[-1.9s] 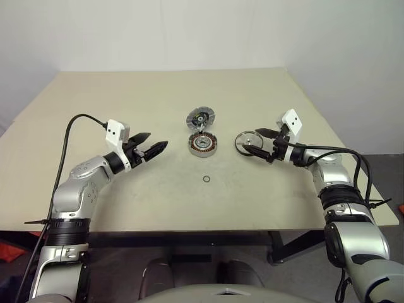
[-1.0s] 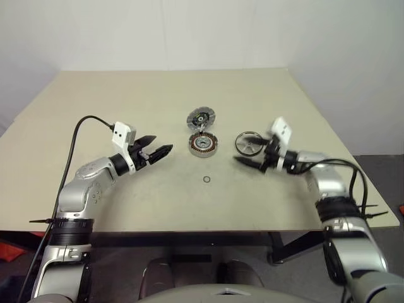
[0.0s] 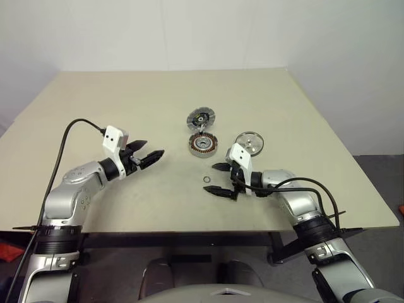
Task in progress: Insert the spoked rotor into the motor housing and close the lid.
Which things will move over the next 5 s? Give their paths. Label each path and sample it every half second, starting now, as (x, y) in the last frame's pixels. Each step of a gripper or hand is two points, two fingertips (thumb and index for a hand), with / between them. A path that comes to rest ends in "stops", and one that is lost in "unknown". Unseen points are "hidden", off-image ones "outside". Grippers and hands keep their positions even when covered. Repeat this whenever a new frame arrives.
small metal ring washer: (206, 179) (206, 179) (206, 167) (205, 155) (202, 142) (196, 140) (198, 142) (198, 143) (198, 142) (198, 141) hidden
left gripper: (165, 150)/(148, 141) (162, 153)/(145, 144) (161, 152)/(144, 143) (161, 151)/(143, 142) (159, 151)/(141, 142) (157, 152)/(138, 144) stops
right gripper: (203, 187)/(211, 166) (202, 192)/(211, 169) (203, 175)/(209, 160) (204, 159)/(207, 151) (201, 145)/(204, 139) (195, 142)/(198, 138) (197, 142)/(203, 136) (196, 144)/(205, 134) (199, 141)/(205, 136) (197, 139)/(200, 136) (194, 138)/(196, 136)

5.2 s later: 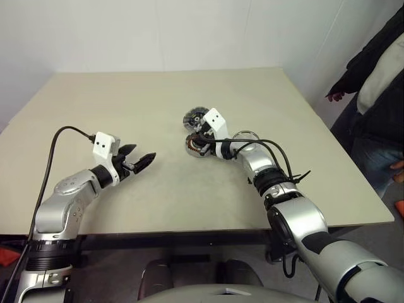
left gripper: (156, 153)/(136, 145) (157, 154)/(137, 145) (157, 154)/(138, 146) (158, 154)/(139, 146) (158, 154)/(139, 146) (160, 153)/(141, 145) (160, 155)/(141, 146) (160, 155)/(141, 147) (159, 156)/(140, 148) (161, 158)/(142, 150) (163, 158)/(144, 151)
right gripper: (193, 138)/(195, 136) (194, 136)/(197, 134) (199, 134)/(202, 131) (199, 132)/(202, 129) (196, 134)/(198, 131) (198, 130)/(201, 128) (199, 131)/(203, 129) (195, 132)/(198, 129) (192, 133)/(195, 130) stops
hand on the left: (338, 98)/(330, 100) (337, 98)/(328, 101) (336, 98)/(328, 100) (335, 96)/(327, 99) (334, 94)/(326, 97) (331, 94)/(323, 97) (330, 94)/(322, 97) stops
hand on the right: (390, 167)/(393, 177) (389, 167)/(392, 178) (390, 167)/(393, 178) (392, 164)/(396, 175) (393, 159)/(396, 170) (389, 157)/(392, 169) (388, 158)/(390, 169) (387, 159)/(389, 170) (386, 159)/(389, 171) stops

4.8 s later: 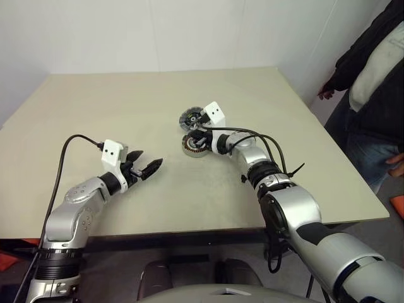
left gripper: (163, 158)/(144, 151) (164, 158)/(145, 150) (166, 159)/(147, 150) (167, 160)/(147, 151) (167, 159)/(148, 150) (167, 160)/(148, 151) (167, 159)/(148, 150) (167, 160)/(147, 151) (167, 160)/(147, 151) (167, 160)/(147, 151) (154, 158)/(133, 151)
right gripper: (187, 134)/(191, 131) (190, 131)/(193, 129) (190, 129)/(193, 126) (190, 134)/(193, 131) (191, 135)/(194, 132) (189, 122)/(192, 120) (193, 135)/(196, 132) (195, 117)/(198, 114) (196, 116)/(200, 113) (198, 114)/(203, 111) (248, 116)/(251, 114)

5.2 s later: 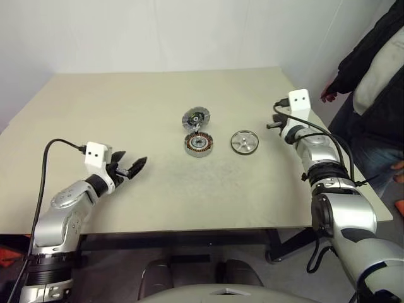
left gripper: (147, 157)/(126, 151) (146, 153)/(125, 148) (148, 155)/(127, 151) (154, 156)/(133, 150) stops
right gripper: (273, 117)/(275, 115) (269, 118)/(273, 116) (270, 128)/(274, 126) (264, 134)/(271, 133) (237, 129)/(242, 128) (214, 125)/(217, 123) (207, 126)/(211, 124) (201, 127)/(204, 124) (196, 118)/(199, 116) (195, 123)/(198, 121) (205, 120)/(209, 118)

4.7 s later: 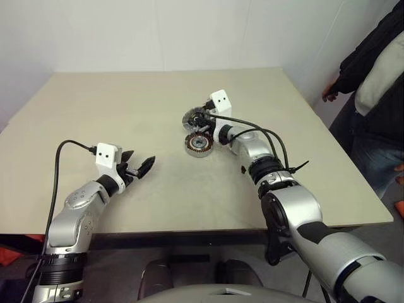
silver spoked rotor: (246, 143) (246, 143) (246, 143) (246, 143) (246, 143) (243, 141) (239, 139) (245, 140) (241, 140) (239, 139) (237, 137)
right gripper: (193, 121)/(196, 118) (214, 120)/(217, 118) (235, 120)/(239, 118) (249, 120)/(254, 118) (256, 126)/(267, 122) (255, 135)/(263, 132) (250, 145)/(253, 142) (264, 140)/(266, 137) (250, 143)/(249, 138) (242, 143)/(241, 138) (239, 139)/(238, 135)

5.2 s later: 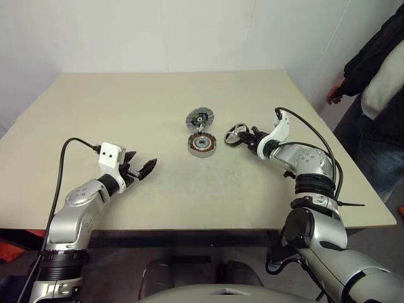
silver spoked rotor: (237, 135) (220, 124) (195, 138) (198, 137) (198, 134) (199, 138) (198, 140) (198, 140) stops
right gripper: (239, 136)/(238, 133) (225, 126)/(225, 122) (200, 138)/(199, 134) (202, 137)/(202, 133) (201, 135)/(201, 131) (204, 138)/(203, 133) (211, 138)/(210, 131) (202, 134)/(201, 127) (186, 129)/(187, 126) (191, 133)/(192, 129) (192, 134)/(194, 131)

